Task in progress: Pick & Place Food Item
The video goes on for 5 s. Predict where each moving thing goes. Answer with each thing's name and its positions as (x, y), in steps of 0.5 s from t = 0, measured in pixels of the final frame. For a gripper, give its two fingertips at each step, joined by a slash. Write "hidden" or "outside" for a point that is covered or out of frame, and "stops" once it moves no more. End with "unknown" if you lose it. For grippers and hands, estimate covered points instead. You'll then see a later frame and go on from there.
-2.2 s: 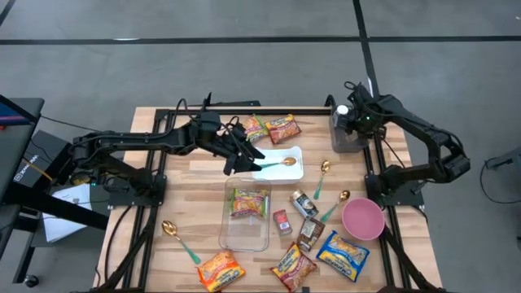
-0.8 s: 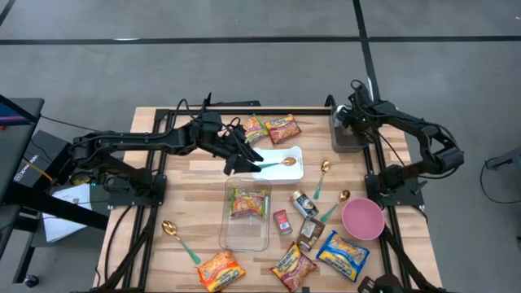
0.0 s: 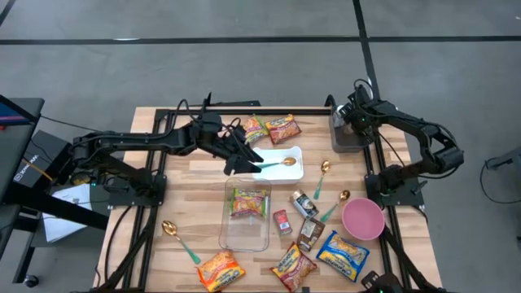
robot's right gripper: (348, 124)/(354, 131) (349, 118)/(356, 126) (342, 126)/(346, 130) (344, 129)/(344, 129) (340, 132)/(340, 132) (350, 126)/(350, 126) (342, 124)/(342, 124) (319, 148)/(319, 148) (323, 164)/(323, 159) (322, 167)/(322, 161) (325, 182)/(324, 176)

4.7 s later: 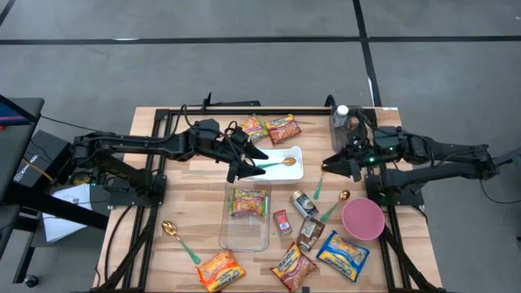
blue ramen packet: (343, 256) (343, 256) (343, 256) (343, 256) (343, 256) (343, 256) (342, 256) (341, 259) (340, 262) (335, 262) (315, 243)
robot's right gripper: (322, 170)/(322, 164) (326, 200)/(325, 194) (340, 250)/(342, 243) (361, 288)/(355, 274) (352, 270)/(344, 260) (347, 265)/(342, 260) (347, 261)/(342, 256) (343, 260)/(341, 258) (341, 261)/(341, 261) (341, 265)/(341, 265) (322, 243)/(322, 243)

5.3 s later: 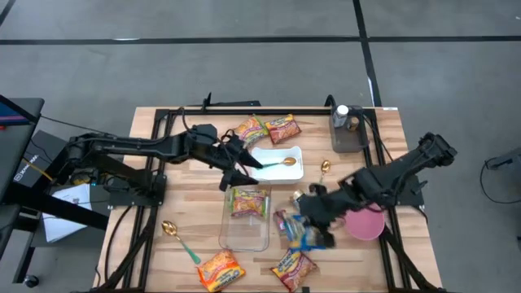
blue ramen packet: (304, 232) (282, 223) (260, 215) (239, 206) (244, 207) (246, 210) (246, 214) (246, 215) (248, 217) (248, 225) (247, 228)
robot's left gripper: (262, 167)/(258, 182) (229, 125)/(236, 139) (206, 106)/(219, 112) (204, 108)/(217, 114) (198, 108)/(211, 115) stops
robot's right gripper: (303, 226)/(303, 226) (279, 213)/(279, 213) (254, 200)/(254, 200) (236, 199)/(236, 199) (241, 202)/(241, 202) (244, 210)/(244, 210) (244, 216)/(244, 216) (245, 218)/(245, 218) (248, 219)/(248, 219) (247, 224)/(247, 224) (247, 226)/(247, 226)

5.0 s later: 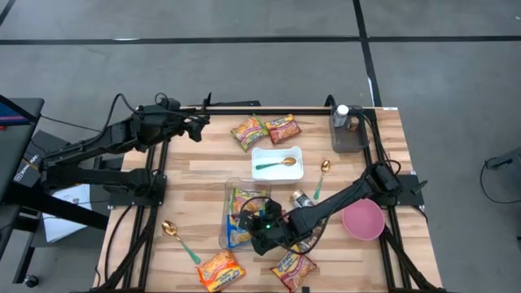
dark red ramen packet: (294, 267) (294, 267) (294, 267) (294, 267) (294, 267) (294, 267) (294, 267) (294, 266) (292, 266) (289, 266) (284, 272)
robot's left gripper: (197, 109)/(210, 116) (199, 111)/(212, 119) (211, 125)/(217, 139) stops
robot's right gripper: (247, 226)/(247, 226) (249, 213)/(249, 213) (285, 189)/(285, 189) (299, 194)/(305, 189) (301, 259)/(308, 246) (292, 286)/(299, 275) (296, 283)/(302, 272) (291, 277)/(297, 267) (291, 272)/(297, 264) (291, 264)/(291, 264) (285, 275)/(285, 275)

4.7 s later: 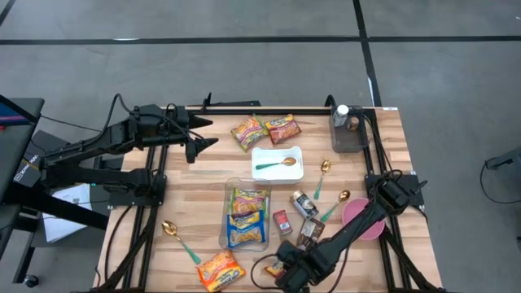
dark red ramen packet: (287, 266) (282, 275) (267, 263) (251, 251) (241, 233) (246, 209) (248, 202) stops
robot's right gripper: (288, 267)/(288, 267) (287, 278)/(287, 278) (278, 283)/(278, 283) (259, 268)/(259, 268) (244, 230)/(244, 230) (246, 204)/(246, 204) (247, 198)/(247, 198) (249, 197)/(249, 197) (249, 194)/(249, 194) (247, 198)/(247, 198) (242, 197)/(248, 197)

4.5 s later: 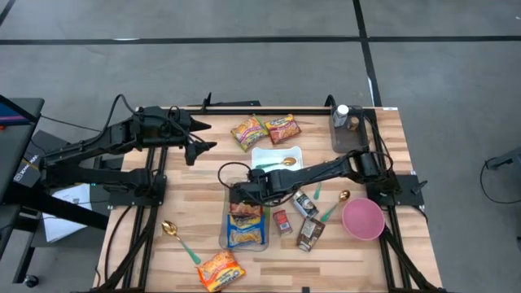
robot's left gripper: (212, 127)/(217, 143) (212, 127)/(217, 143) (212, 128)/(217, 144) (215, 139)/(215, 156) (218, 160)/(211, 178) (216, 173)/(208, 192) (183, 247)/(170, 263) (183, 270)/(183, 288) (209, 273)/(213, 287) (217, 266)/(221, 279) (216, 266)/(219, 278)
robot's right gripper: (247, 198)/(247, 198) (242, 197)/(248, 197) (244, 189)/(256, 186) (281, 196)/(291, 190) (305, 197)/(314, 189) (306, 196)/(315, 187) (321, 184)/(329, 175) (338, 193)/(343, 180) (347, 202)/(350, 188) stops

